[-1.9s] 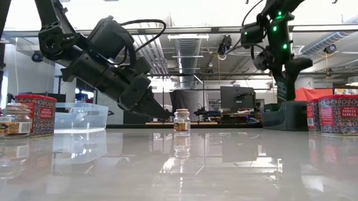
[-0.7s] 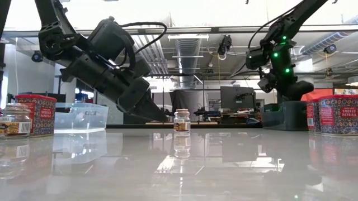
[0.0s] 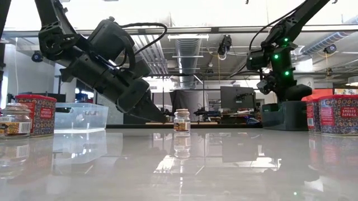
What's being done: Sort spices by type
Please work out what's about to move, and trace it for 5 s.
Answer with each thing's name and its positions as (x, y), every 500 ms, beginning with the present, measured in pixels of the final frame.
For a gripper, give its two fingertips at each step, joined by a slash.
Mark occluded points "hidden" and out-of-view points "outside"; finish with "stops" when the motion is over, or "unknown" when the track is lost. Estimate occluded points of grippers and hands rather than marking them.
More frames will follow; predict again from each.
robot's left gripper: (160, 120)/(166, 122) (160, 120)/(166, 122) (160, 120)/(166, 122) (160, 120)/(166, 122) (162, 115)/(169, 115) (177, 97)/(178, 95) (181, 81)/(173, 79) (187, 110)/(177, 111) (192, 113)/(181, 114) (190, 119)/(181, 121) (185, 119)/(179, 120)
robot's right gripper: (294, 112)/(284, 106) (293, 111)/(284, 104) (293, 106)/(282, 99) (285, 97)/(280, 89) (262, 85)/(260, 80) (238, 64)/(234, 63) (242, 61)/(238, 57) (247, 72)/(244, 66) stops

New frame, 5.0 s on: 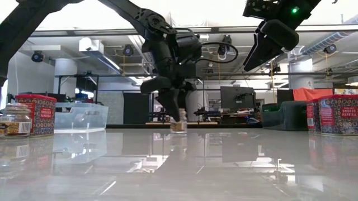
small glass spice jar: (178, 121) (146, 87) (100, 84) (87, 95) (81, 111) (77, 114) (78, 117) (78, 119) (79, 119) stops
robot's left gripper: (185, 119)/(179, 120) (152, 87)/(147, 86) (103, 81)/(102, 82) (90, 94)/(93, 94) (82, 107)/(85, 109) (79, 114)/(83, 115) (80, 118)/(85, 118) (80, 119)/(84, 119) (80, 119)/(85, 118) (80, 118)/(86, 118) (85, 115)/(90, 113)
robot's right gripper: (245, 71)/(245, 66) (245, 71)/(244, 67) (243, 70)/(243, 66) (239, 67)/(240, 64) (241, 68)/(241, 65) stops

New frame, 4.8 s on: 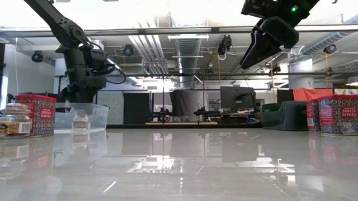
small glass spice jar: (15, 122) (15, 122) (15, 122) (15, 122) (15, 122) (15, 122) (15, 122) (21, 122) (27, 122) stops
robot's left gripper: (83, 117)/(89, 115) (85, 109)/(90, 108) (94, 67)/(99, 63) (63, 41)/(58, 27) (8, 63)/(9, 54) outside outside (21, 115)/(30, 116) (31, 117)/(34, 116) (27, 127)/(20, 129) (35, 119)/(25, 119)
robot's right gripper: (242, 69)/(241, 66) (242, 69)/(241, 66) (241, 69)/(241, 65) (238, 66)/(240, 63) (245, 61)/(244, 63) (281, 53)/(266, 63) (288, 45)/(267, 57) stops

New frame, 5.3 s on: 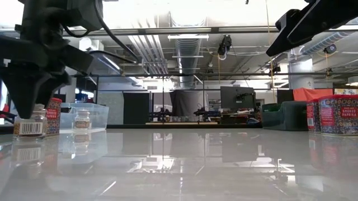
small glass spice jar: (30, 122) (30, 122) (59, 93) (89, 66) (78, 79) (69, 94) (65, 107) (64, 113) (65, 116) (66, 118) (66, 119)
robot's left gripper: (37, 119)/(24, 119) (35, 119)/(24, 119) (65, 91)/(57, 86) (88, 65)/(90, 63) (70, 75)/(78, 77) (67, 94)/(76, 95) (63, 104)/(73, 105) (64, 111)/(74, 112) (63, 113)/(74, 114) (62, 117)/(72, 118) (61, 117)/(74, 119)
robot's right gripper: (288, 44)/(269, 55) (288, 44)/(268, 55) (287, 44)/(269, 55) (296, 39)/(274, 54) (311, 34)/(286, 52) (323, 34)/(297, 54) (327, 40)/(301, 57) (325, 44)/(299, 60) (324, 46)/(300, 60) (326, 46)/(300, 61) (327, 46)/(299, 62)

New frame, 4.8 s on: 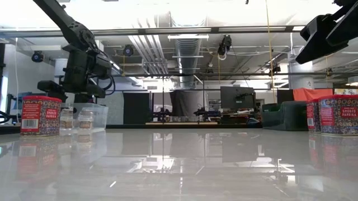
robot's left gripper: (61, 118)/(74, 119) (62, 114)/(75, 116) (75, 107)/(88, 107) (76, 112)/(88, 113) (74, 111)/(86, 113) (75, 112)/(87, 114) (76, 108)/(86, 110) (108, 80)/(117, 79) (157, 27)/(157, 17) (160, 40)/(163, 28) (174, 42)/(178, 28)
robot's right gripper: (327, 46)/(299, 62) (328, 45)/(298, 62) (326, 47)/(300, 62) (327, 51)/(301, 64) (329, 50)/(300, 65) (329, 50)/(300, 65) (328, 51)/(300, 64) (315, 49)/(286, 61) outside/(282, 10) outside outside

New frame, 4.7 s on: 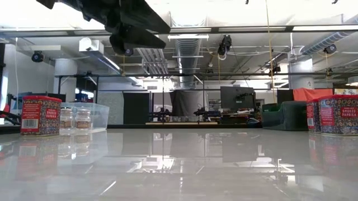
robot's left gripper: (166, 44)/(170, 31) (177, 42)/(183, 28) (186, 40)/(191, 25) (194, 47)/(200, 33) (197, 50)/(203, 40) (196, 50)/(203, 40) (196, 50)/(203, 40) (197, 50)/(203, 39) (196, 49)/(203, 38) (198, 43)/(205, 33) (202, 30)/(207, 14)
robot's right gripper: outside outside outside outside outside outside outside outside outside outside outside/(342, 82)

